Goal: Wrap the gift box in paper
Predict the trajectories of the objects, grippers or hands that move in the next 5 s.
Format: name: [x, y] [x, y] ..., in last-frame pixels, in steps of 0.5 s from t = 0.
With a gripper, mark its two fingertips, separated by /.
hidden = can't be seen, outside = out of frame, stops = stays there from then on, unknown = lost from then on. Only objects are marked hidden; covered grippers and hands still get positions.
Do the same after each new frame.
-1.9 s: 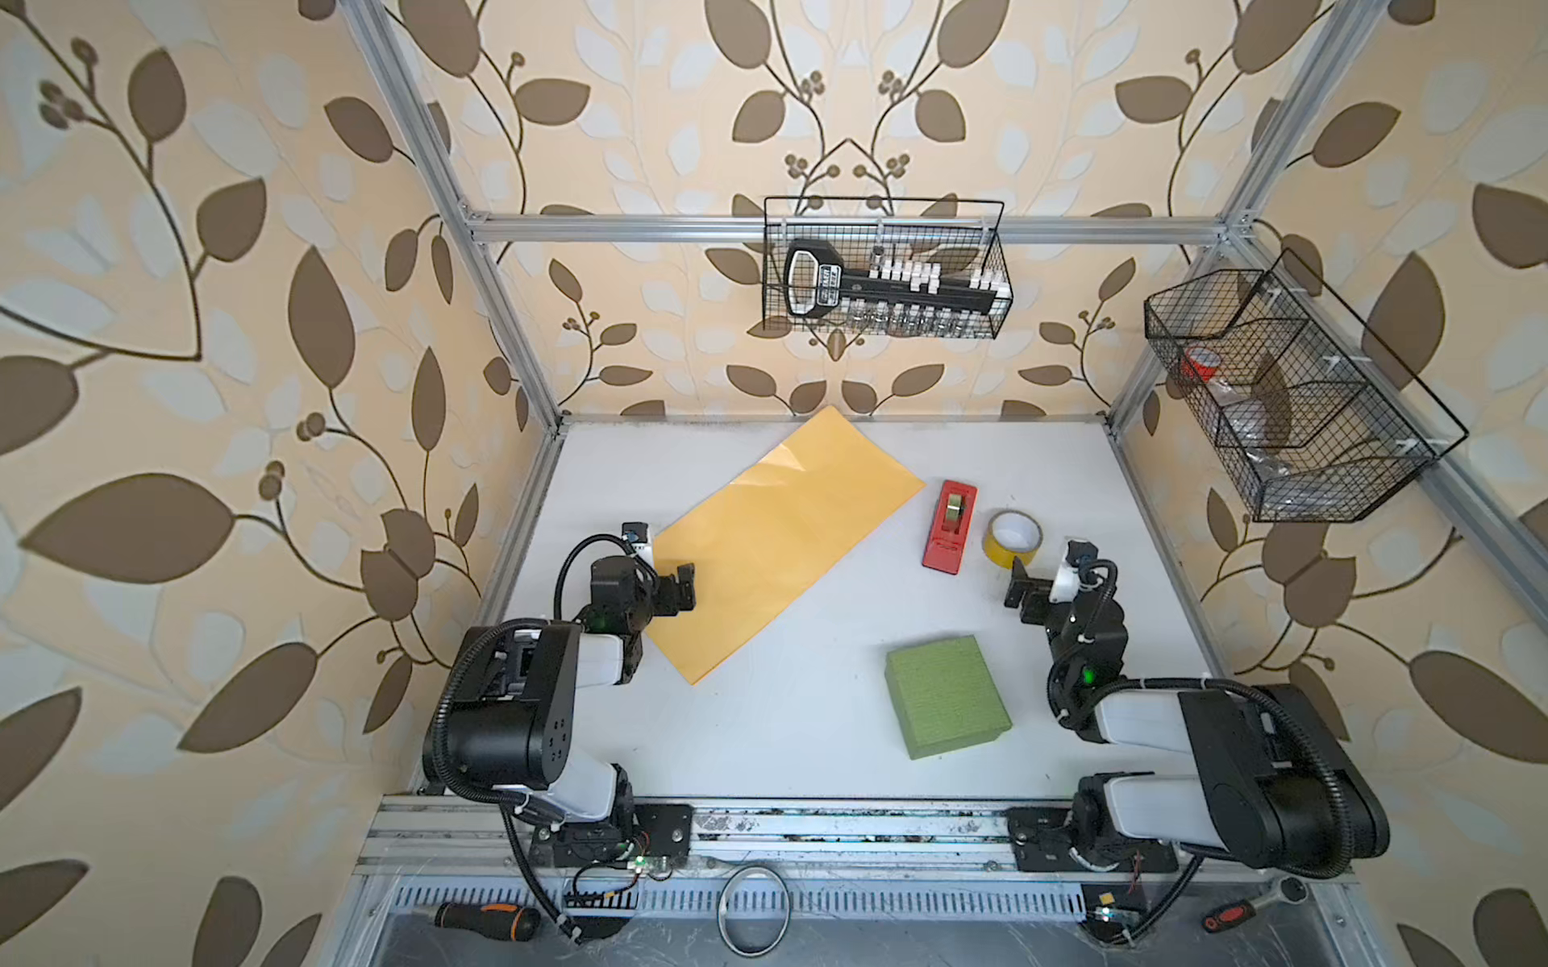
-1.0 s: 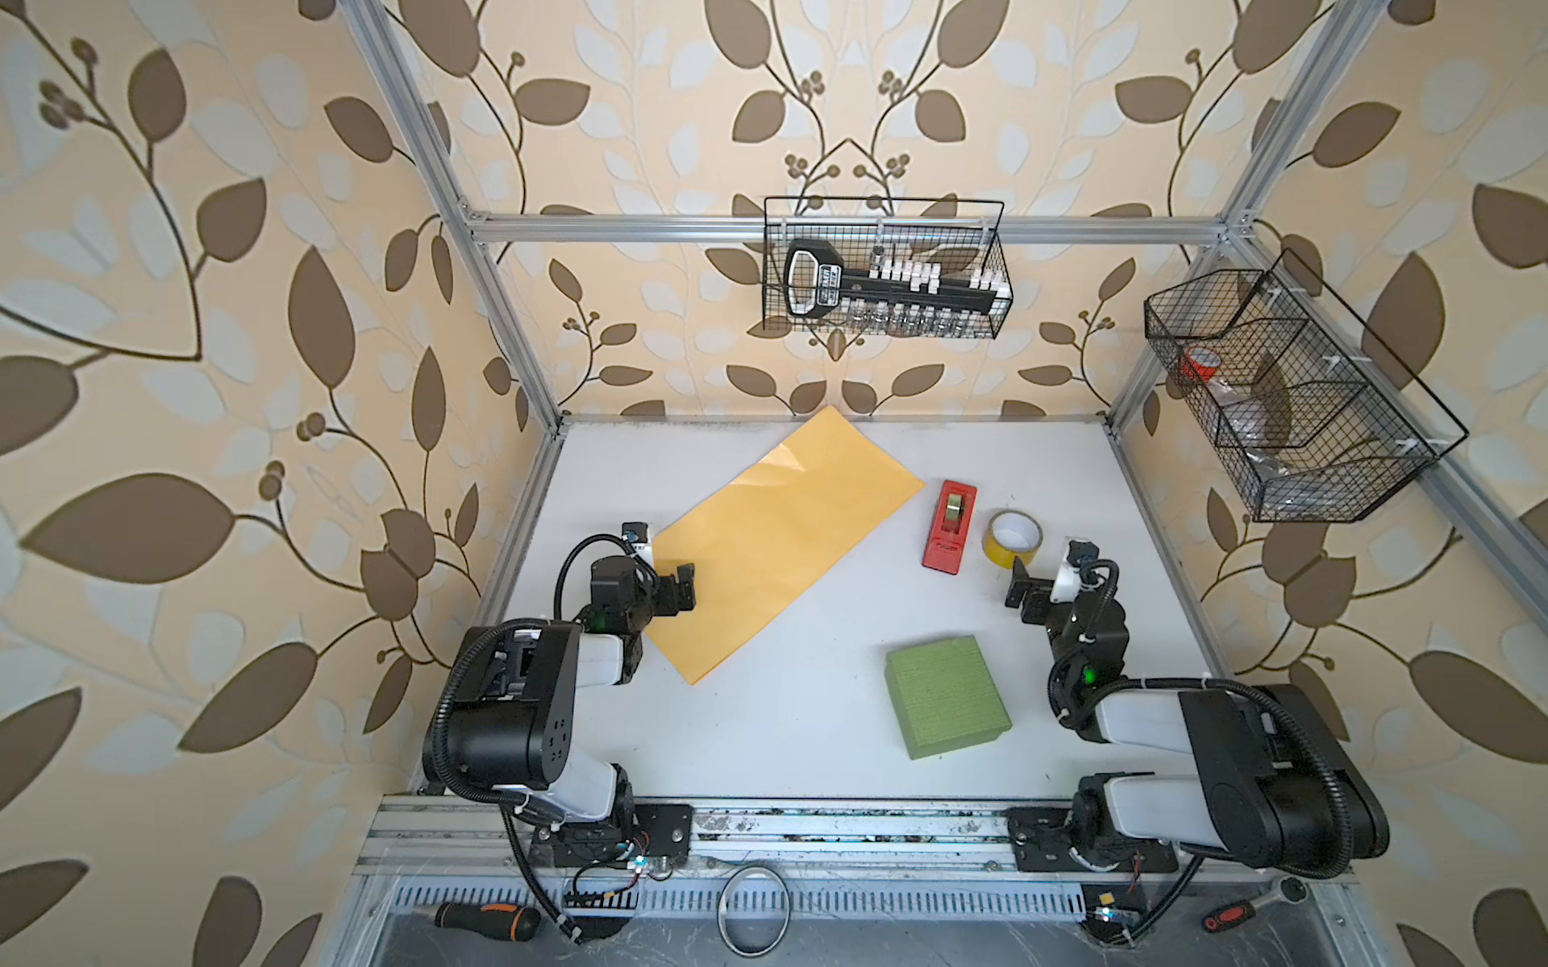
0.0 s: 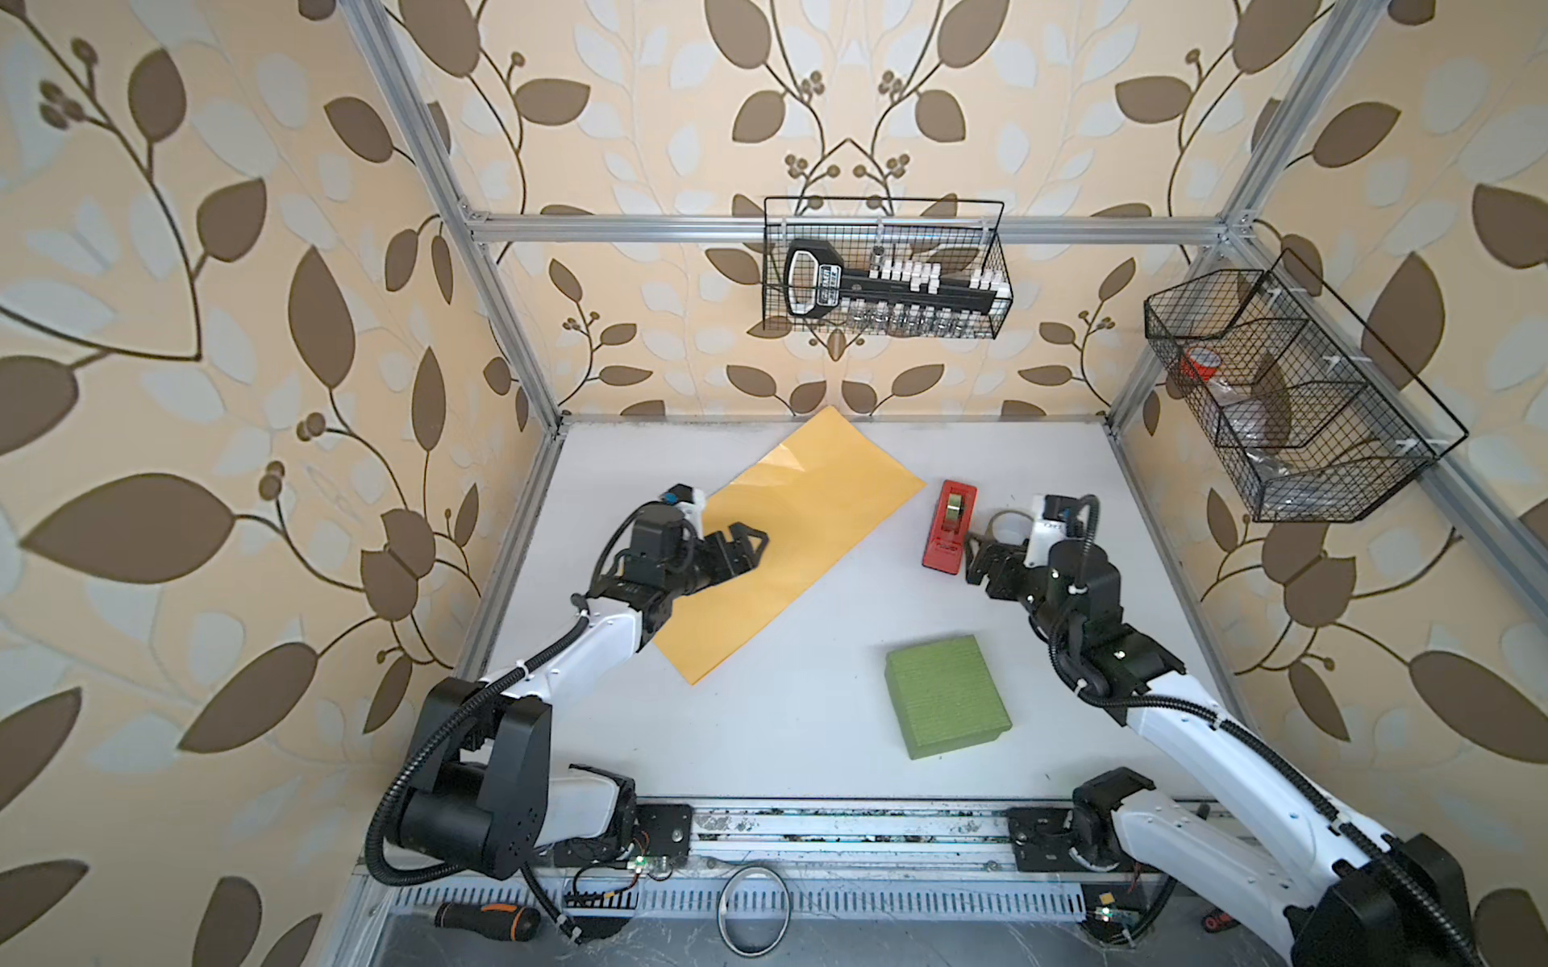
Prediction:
green gift box: [946, 694] [946, 694] [946, 694] [946, 694] [946, 694] [946, 694] [946, 694] [946, 694] [922, 699] [903, 699] [900, 689]
yellow-orange wrapping paper: [762, 542] [762, 542] [762, 542] [762, 542] [765, 544] [764, 581] [762, 604] stops
left gripper: [767, 534]/[755, 566] [827, 566]/[815, 590] [854, 527]/[844, 561] [862, 530]/[844, 563] [863, 535]/[840, 566] [842, 589]/[825, 622] [850, 592]/[835, 613] [891, 630]/[852, 645] [908, 688]/[858, 707] [891, 694]/[849, 713] [886, 680]/[847, 702]
right gripper: [972, 537]/[967, 580] [946, 603]/[957, 637] [946, 595]/[963, 629] [946, 595]/[964, 629] [944, 596]/[965, 629] [946, 599]/[969, 630] [950, 601]/[972, 631] [945, 643]/[974, 669] [921, 684]/[957, 708] [907, 691]/[945, 717] [907, 678]/[945, 706]

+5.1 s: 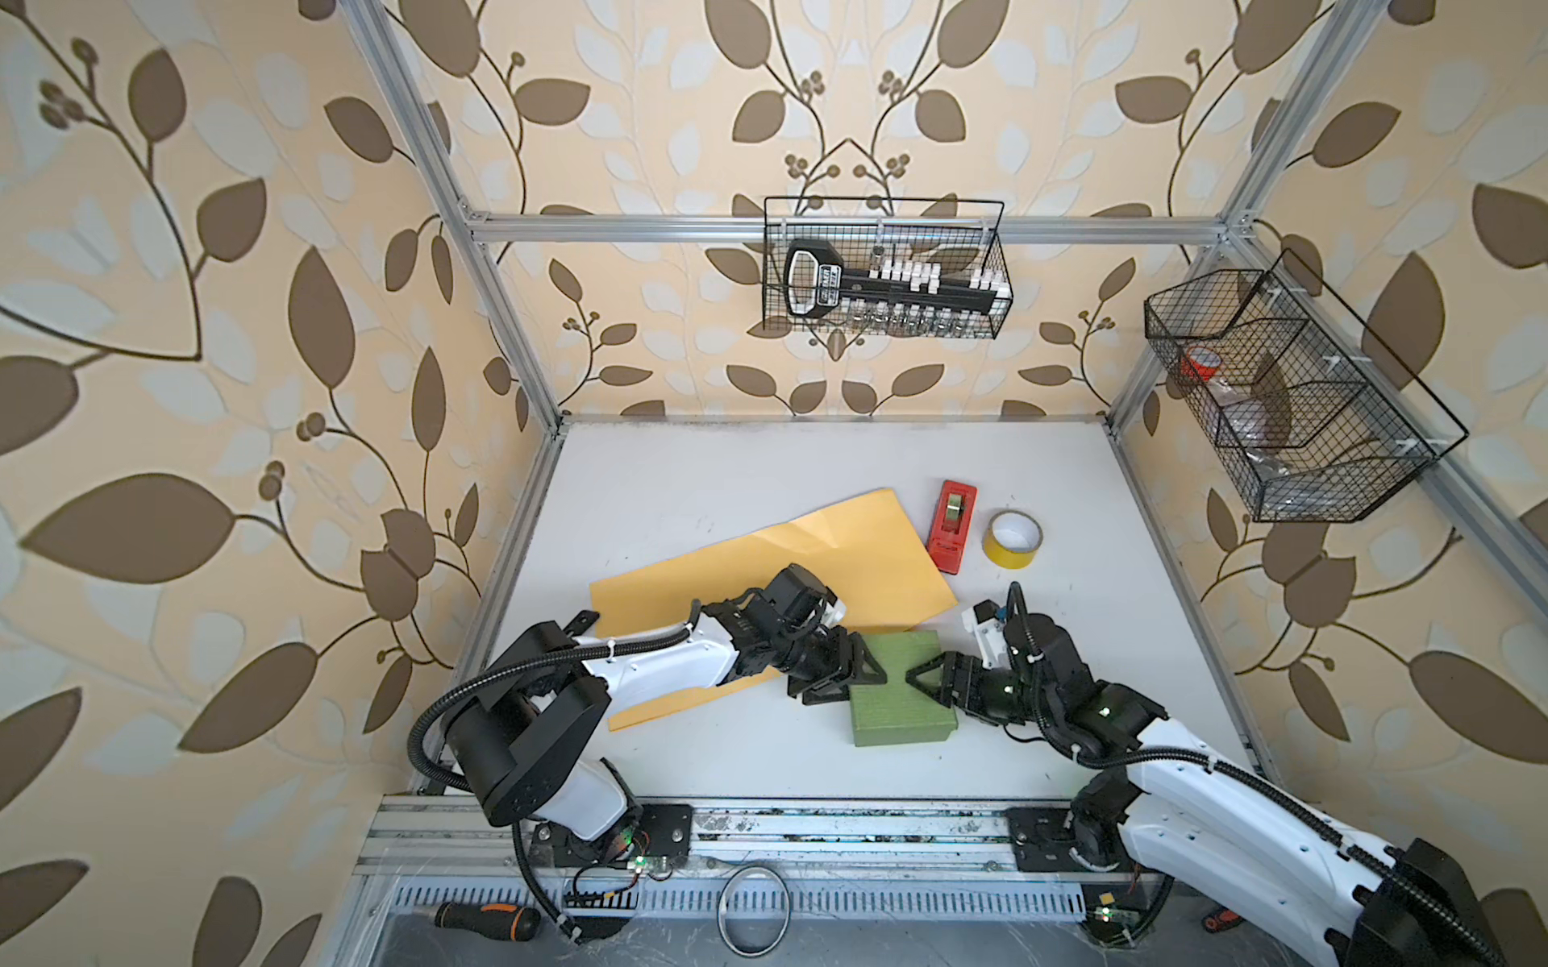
green gift box: [900, 687] [859, 621] [794, 593] [772, 589] [764, 595] [764, 595] [772, 600] [784, 607] [785, 608] [790, 610] [798, 619]
yellow-orange wrapping paper: [764, 607] [764, 607] [764, 607] [764, 609] [764, 609] [764, 609] [778, 614] [798, 624] [801, 625] [808, 627] [820, 636]
left gripper: [885, 677]/[847, 699] [842, 600]/[808, 626] [776, 557]/[746, 591] [749, 560]/[719, 599] [736, 564]/[704, 602] [738, 557]/[706, 593] [744, 562]/[710, 598] [750, 563]/[716, 600] [745, 576]/[712, 612] [732, 608]/[701, 644] [740, 648]/[709, 679]
right gripper: [907, 674]/[946, 703] [868, 616]/[905, 642] [798, 588]/[834, 608] [793, 568]/[824, 588] [880, 554]/[901, 579] [931, 584]/[946, 602] [951, 617]/[963, 635] [958, 633]/[974, 655] [945, 595]/[961, 616] [956, 610]/[969, 628] [970, 624]/[980, 638]

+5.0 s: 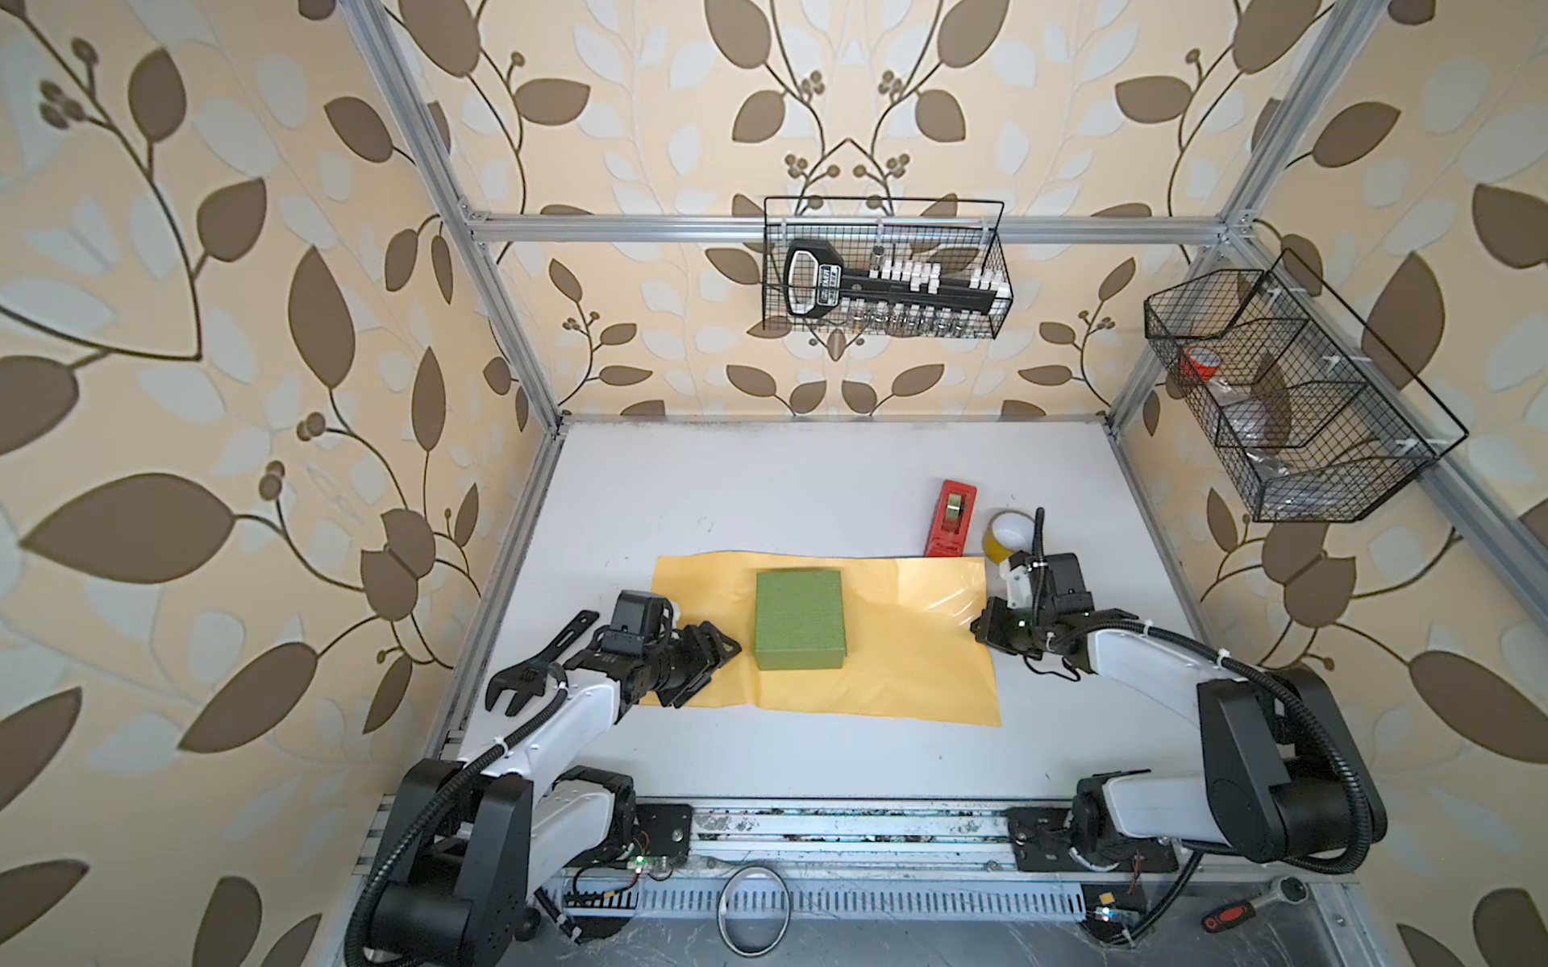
green gift box: [798, 619] [824, 631] [830, 633] [835, 633] [845, 632] [849, 631] [849, 631] [844, 630] [825, 624] stops
yellow-orange wrapping paper: [820, 636] [840, 648] [844, 650] [846, 648] [848, 648] [849, 648] [849, 648] [844, 646] [824, 638] stops
left gripper: [740, 648]/[709, 679] [758, 664]/[723, 695] [794, 627]/[755, 654] [825, 618]/[785, 638] [838, 618]/[799, 637] [832, 613]/[795, 633] [789, 601]/[756, 624] [757, 606]/[726, 633] [735, 592]/[706, 622] [744, 581]/[714, 614] [769, 575]/[738, 605]
right gripper: [970, 624]/[980, 638] [992, 622]/[1002, 636] [951, 618]/[966, 637] [927, 616]/[946, 638] [928, 615]/[947, 637] [934, 614]/[953, 634] [941, 607]/[958, 630] [926, 628]/[943, 647] [905, 617]/[922, 637] [945, 602]/[962, 623] [966, 623]/[982, 643]

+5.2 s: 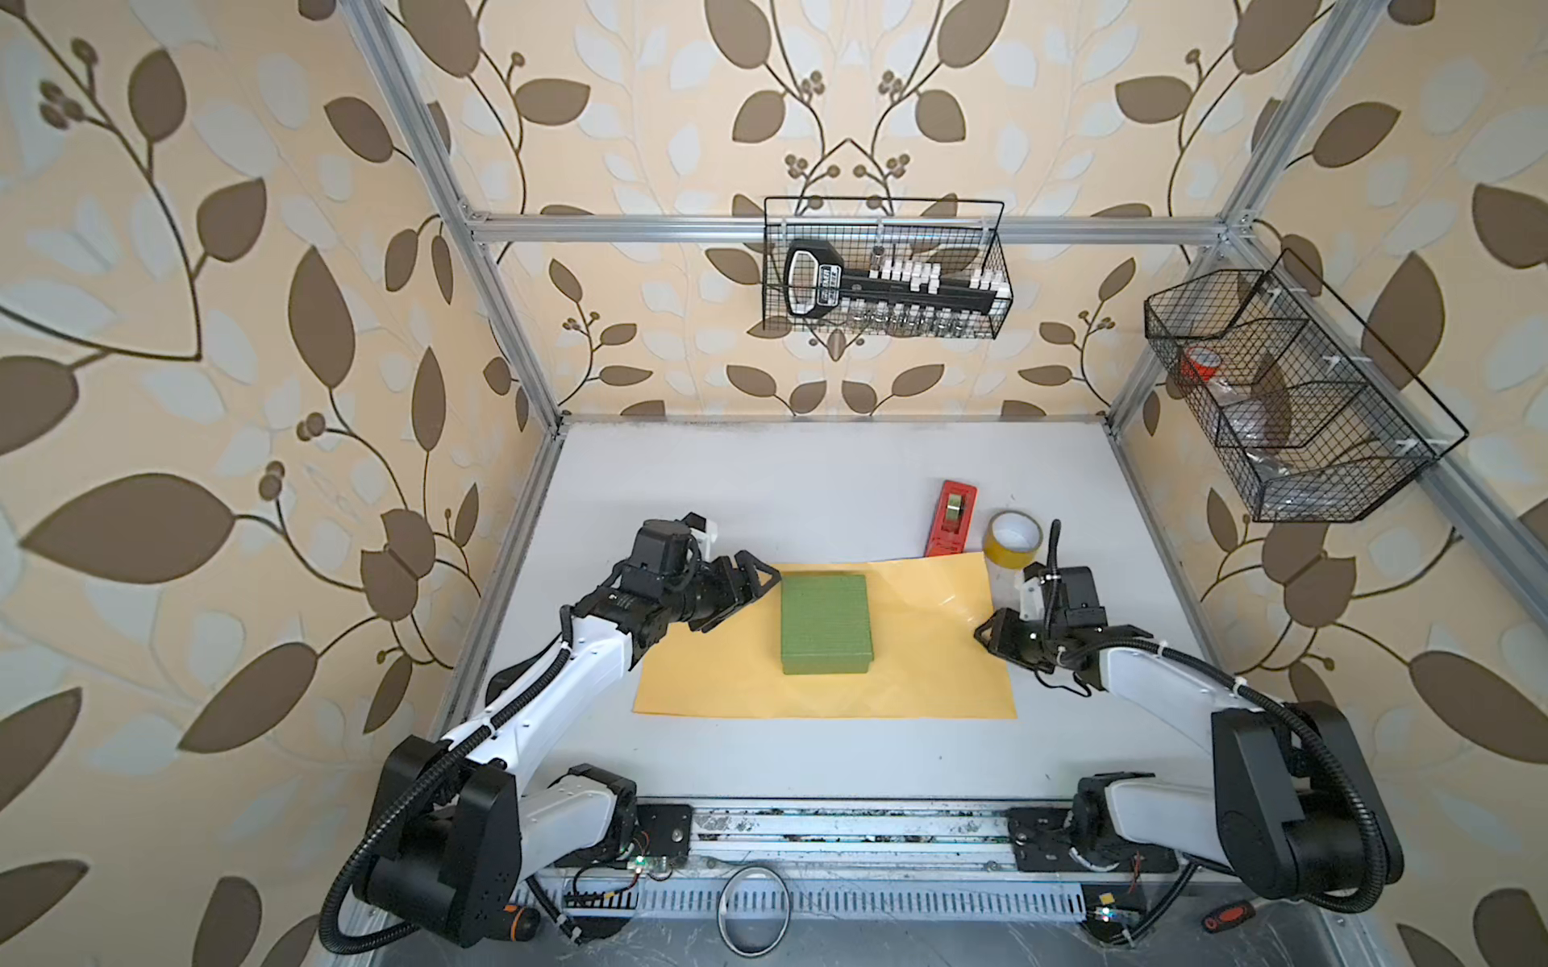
yellow-orange wrapping paper: [822, 638] [816, 639] [808, 641] [803, 641] [799, 641] [800, 641] [795, 639] [787, 638] [780, 637] [770, 636] [764, 636]
left gripper: [779, 573]/[747, 602] [820, 577]/[789, 602] [871, 583]/[842, 602] [905, 579]/[875, 598] [939, 576]/[908, 593] [937, 577]/[919, 588] [904, 574]/[893, 580] [866, 573]/[856, 578] [847, 575]/[838, 579] [823, 571]/[813, 575] [805, 573]/[795, 576]
right gripper: [975, 631]/[989, 650] [967, 624]/[980, 640] [955, 609]/[967, 626] [946, 614]/[958, 631] [936, 618]/[948, 635] [928, 617]/[947, 640] [927, 602]/[955, 633] [926, 585]/[959, 620] [907, 587]/[938, 620] [880, 590]/[911, 621] [863, 596]/[894, 625]

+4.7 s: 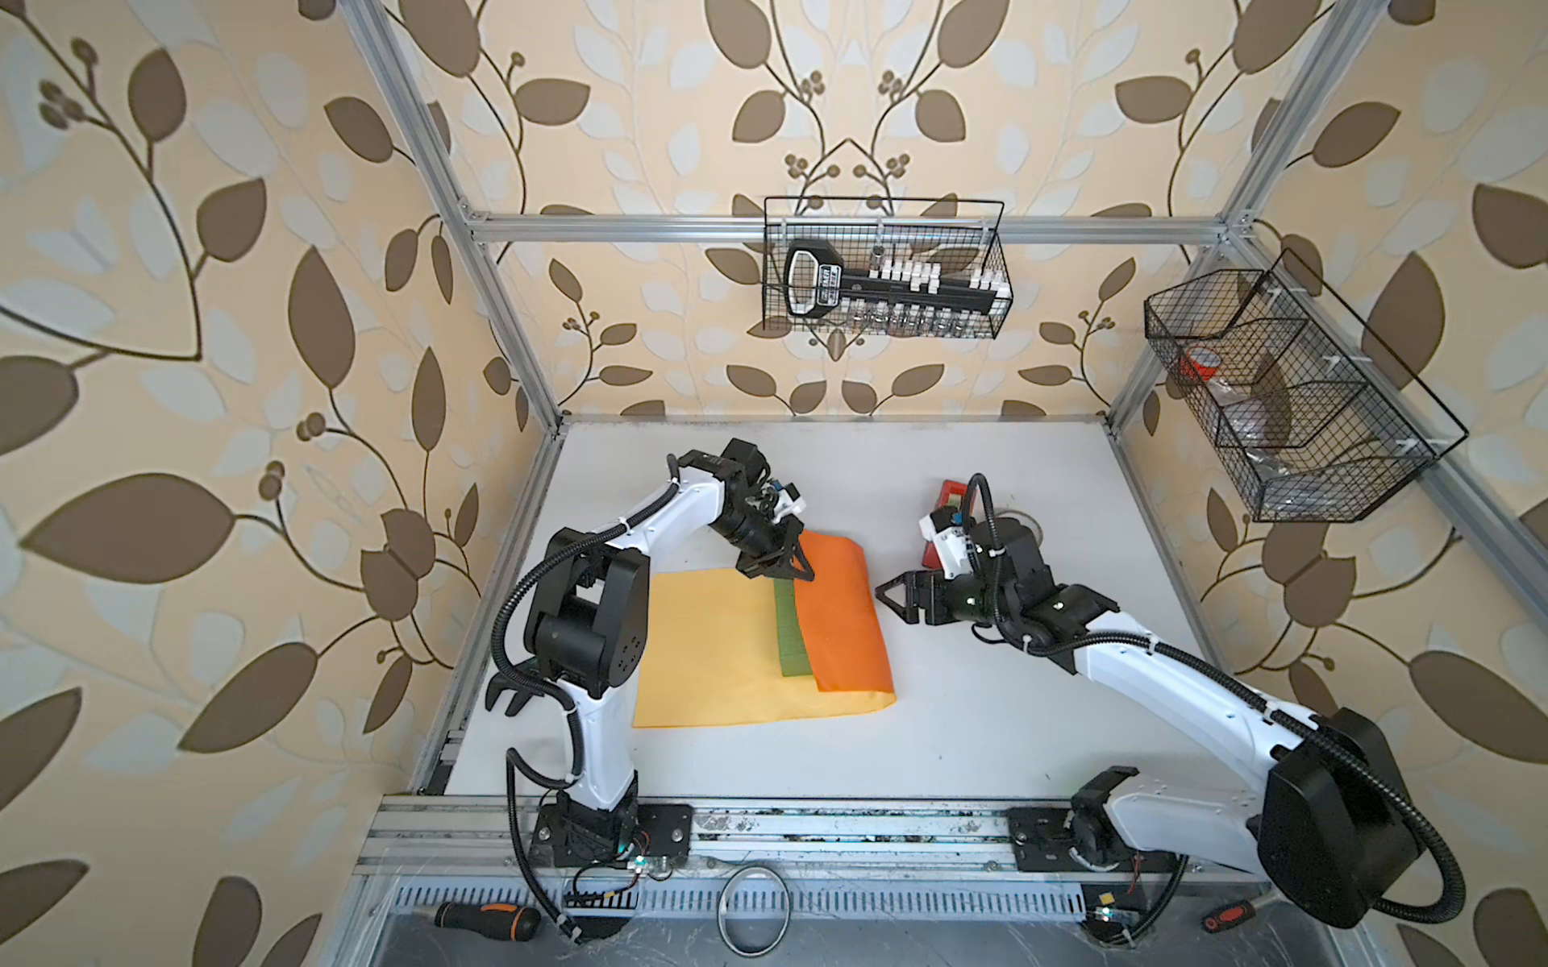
left gripper: [813, 575]/[803, 578] [798, 571]/[789, 575] [796, 574]/[787, 577] [798, 582]/[765, 596] [804, 596]/[765, 620] [806, 609]/[777, 626] [809, 611]/[784, 626] [819, 607]/[794, 622] stops
right gripper: [876, 590]/[907, 621] [851, 602]/[883, 629] [837, 615]/[865, 634] [828, 618]/[855, 636] [825, 616]/[852, 636] [829, 616]/[856, 637] [852, 604]/[881, 625] [864, 596]/[895, 615] [866, 603]/[893, 622] stops

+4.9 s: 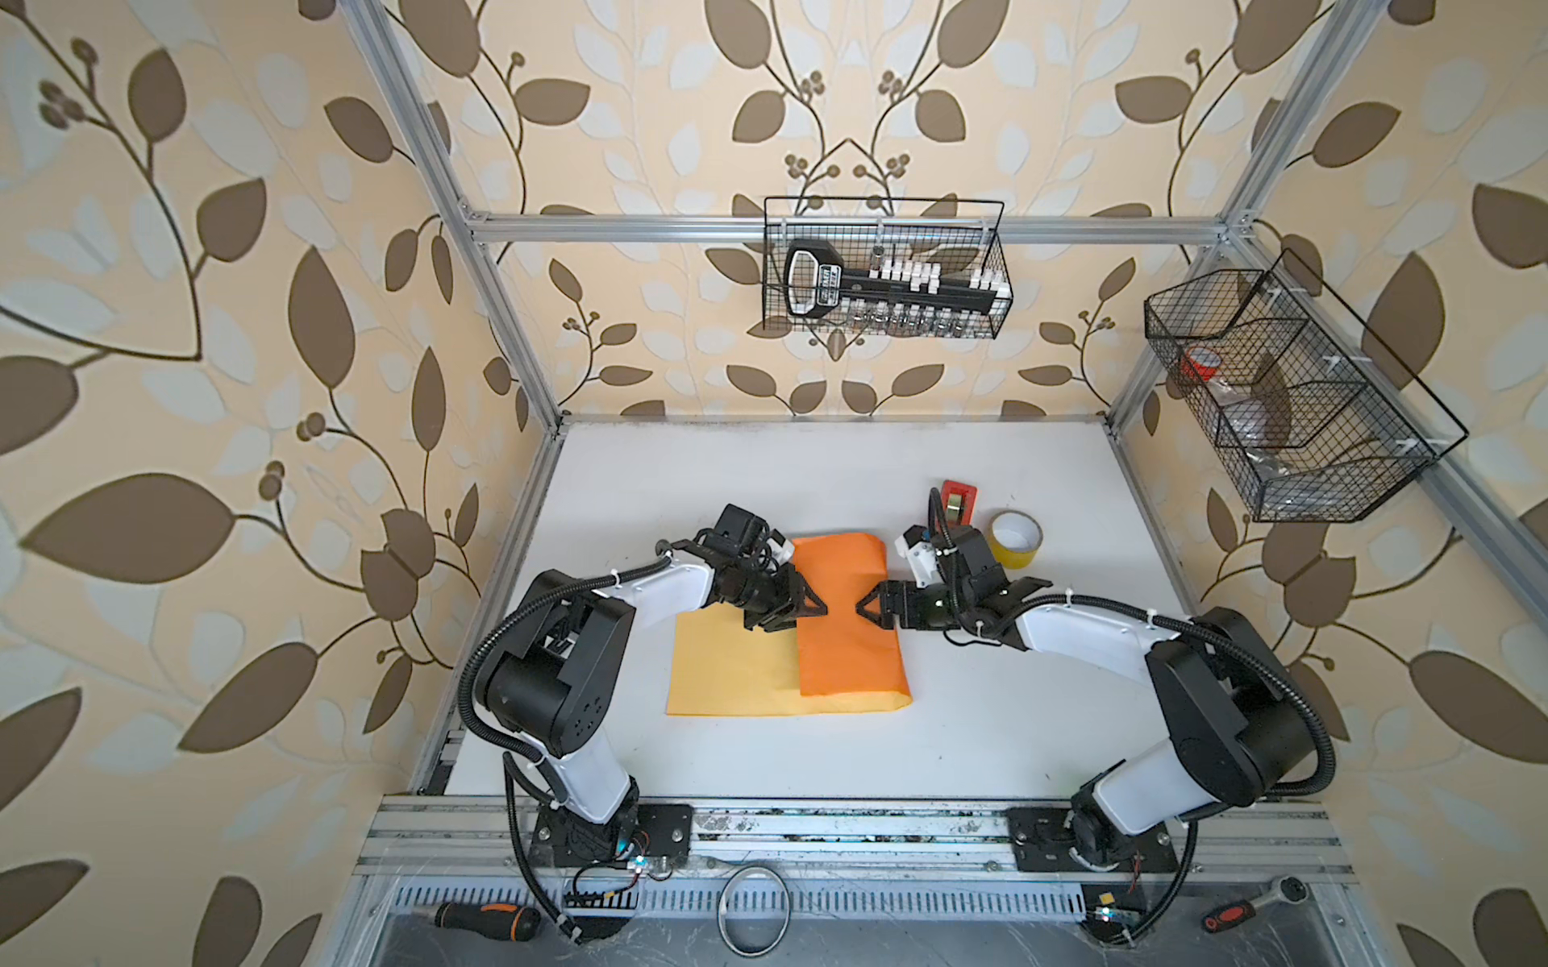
left gripper: [827, 612]/[796, 626] [827, 609]/[798, 624] [831, 609]/[804, 622] [832, 609]/[805, 621] [834, 609]/[805, 621] [835, 609]/[805, 621] [837, 607]/[805, 626] [742, 584]/[704, 617] [699, 625]/[661, 671] [705, 643]/[669, 686] [714, 647]/[677, 689]

